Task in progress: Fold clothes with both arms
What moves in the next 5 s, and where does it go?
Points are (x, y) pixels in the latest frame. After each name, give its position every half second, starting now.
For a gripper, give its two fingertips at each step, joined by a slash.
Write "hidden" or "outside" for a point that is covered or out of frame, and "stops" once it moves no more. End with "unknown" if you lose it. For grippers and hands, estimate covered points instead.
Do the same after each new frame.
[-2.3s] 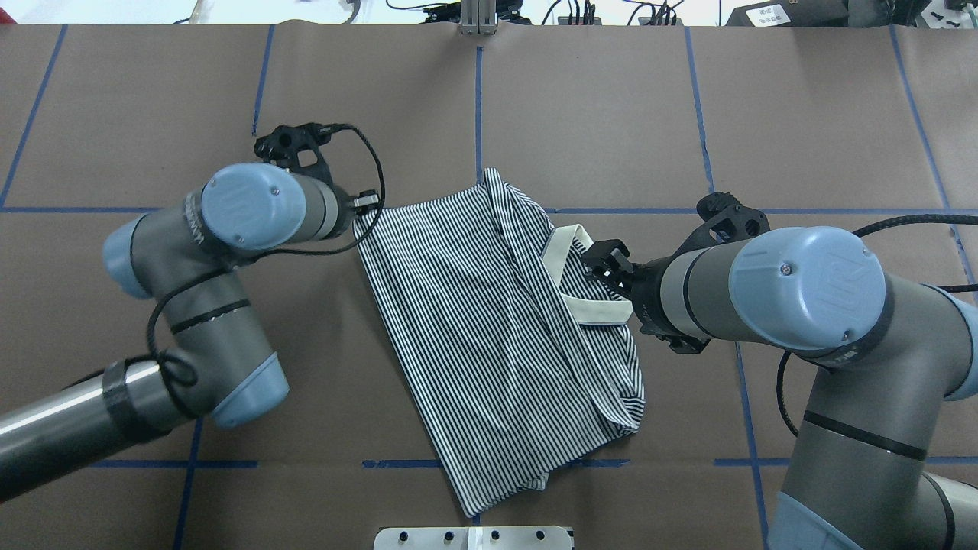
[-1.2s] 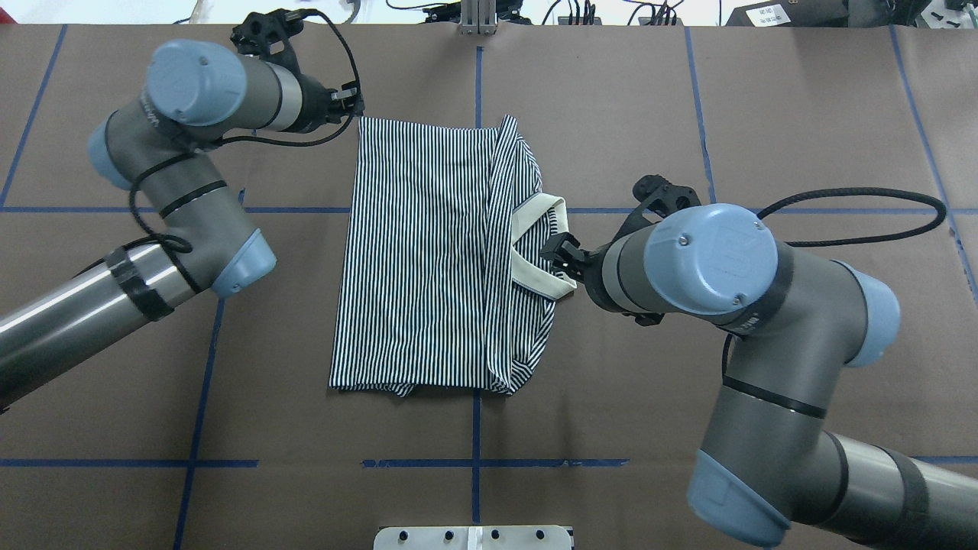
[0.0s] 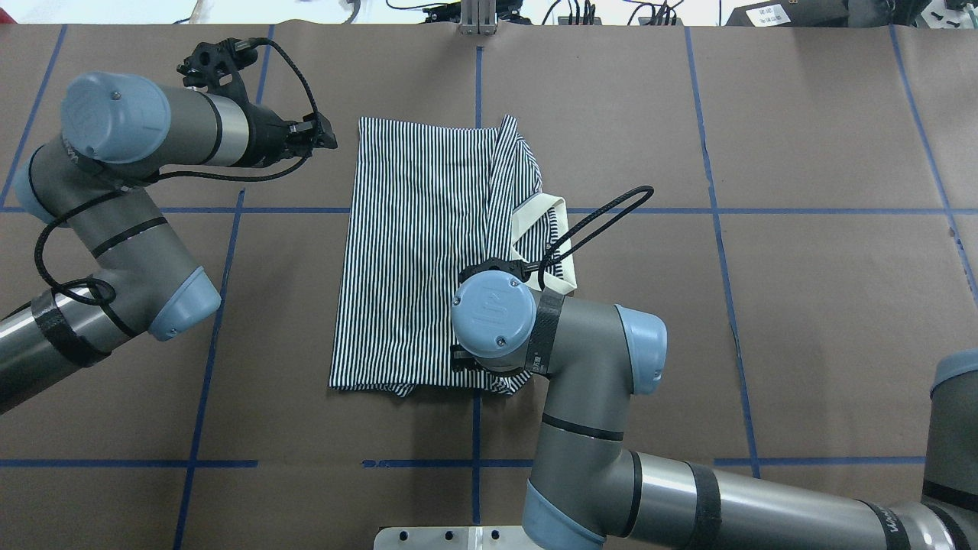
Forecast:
robot's right gripper: (480, 365)/(538, 357) (506, 368)/(561, 355) (568, 350)/(623, 332) (530, 315)/(586, 298) (491, 312)/(546, 297) (494, 318)/(548, 302) (512, 309)/(565, 294) (566, 288)/(619, 270) (506, 250)/(560, 238) (497, 242)/(549, 233) (539, 216)/(591, 205)

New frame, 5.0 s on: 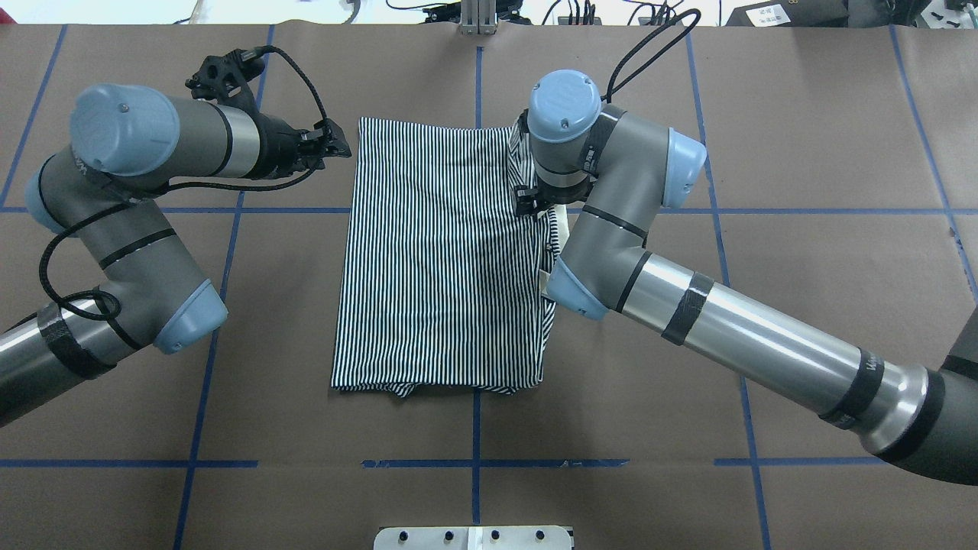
robot's left gripper: (324, 162)/(349, 150) (326, 162)/(350, 150) (332, 163)/(357, 151) (332, 164)/(356, 153) (330, 165)/(354, 154) (330, 165)/(355, 154) (332, 169)/(356, 156) (339, 256)/(365, 240) (339, 357)/(370, 340) (330, 377)/(360, 361) (343, 380)/(354, 374)
robot's right gripper: (535, 218)/(587, 207) (531, 210)/(586, 205) (498, 254)/(552, 268) (489, 314)/(526, 338) (495, 338)/(533, 365) (508, 353)/(517, 360) (513, 357)/(515, 358) (522, 361)/(524, 362) stops

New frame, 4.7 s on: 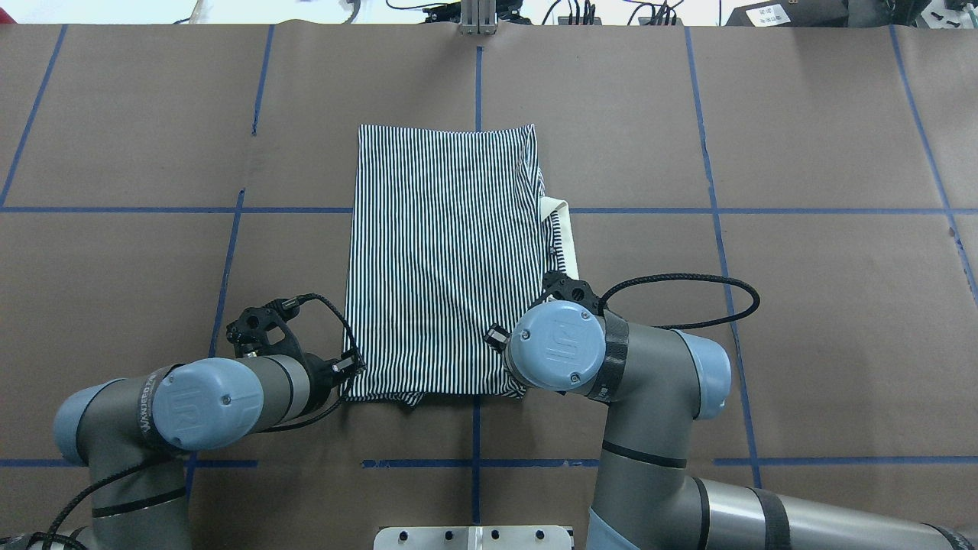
striped shirt: (451, 266) (451, 266) (452, 269) (454, 272) (456, 275) (464, 273) (472, 270) (471, 257) stops
robot's left gripper: (332, 380)/(359, 366) (344, 382)/(355, 376) (340, 392)/(359, 381) (349, 391)/(358, 387) (368, 391)/(369, 390) (381, 386)/(382, 385) (376, 277)/(377, 276) (373, 197)/(375, 196) (333, 116)/(362, 107) (377, 170)/(378, 170) (427, 256)/(427, 256)
robot's right gripper: (519, 362)/(522, 363) (520, 361)/(522, 363) (519, 361)/(522, 363) (519, 361)/(522, 363) (529, 373)/(532, 375) (555, 371)/(558, 373) (529, 254)/(532, 256) (515, 189)/(518, 192) (506, 114)/(543, 142) (517, 123)/(563, 157) (506, 168)/(555, 200)

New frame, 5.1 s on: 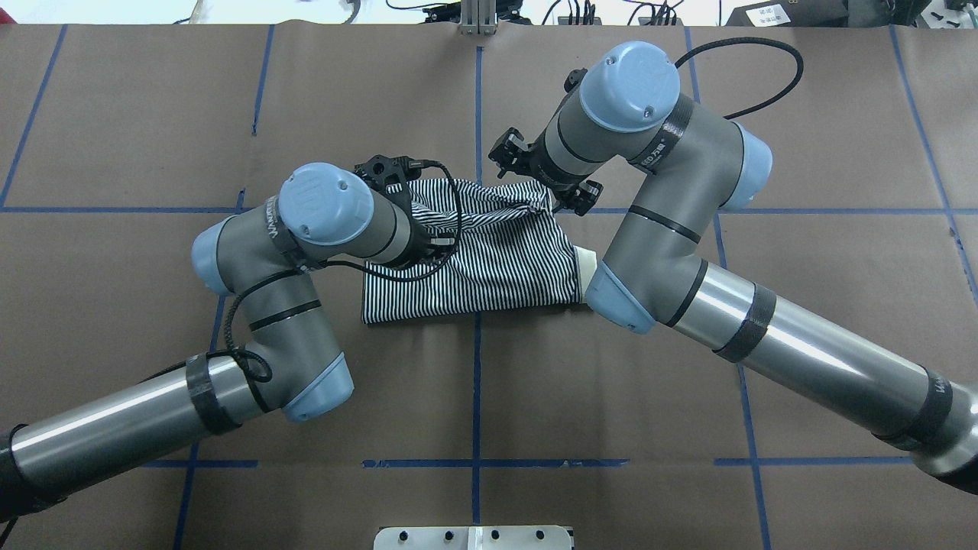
robot's left gripper: (434, 257)/(434, 257) (435, 191)/(436, 191) (398, 112)/(399, 112) (385, 111)/(385, 111) (367, 120)/(367, 120) (364, 124)/(364, 124) (405, 191)/(406, 191) (417, 233)/(417, 233) (413, 189)/(413, 189) (371, 116)/(371, 116) (287, 117)/(287, 117)
robot's right gripper: (503, 173)/(553, 205) (508, 186)/(557, 216) (498, 213)/(548, 241) (490, 236)/(519, 251) (494, 205)/(494, 205) (528, 140)/(528, 140) (567, 92)/(567, 92) (601, 92)/(601, 92) (610, 101)/(610, 101) (623, 110)/(623, 110) (684, 115)/(684, 115)

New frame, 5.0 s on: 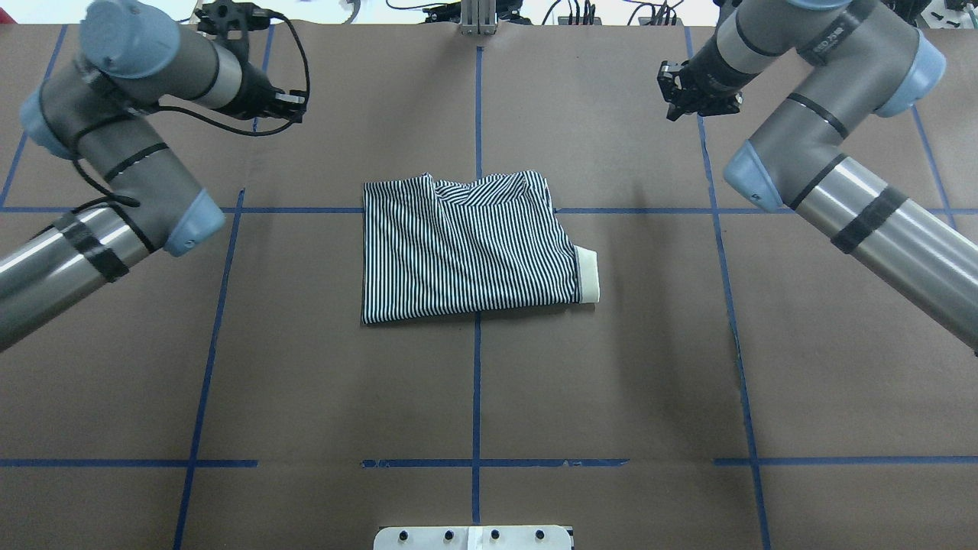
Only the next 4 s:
robot's left gripper: (297, 118)/(297, 118) (126, 100)/(126, 100) outside outside outside outside outside outside outside
robot's right gripper: (674, 115)/(674, 115) (819, 117)/(829, 119) (947, 148)/outside outside outside outside outside outside outside

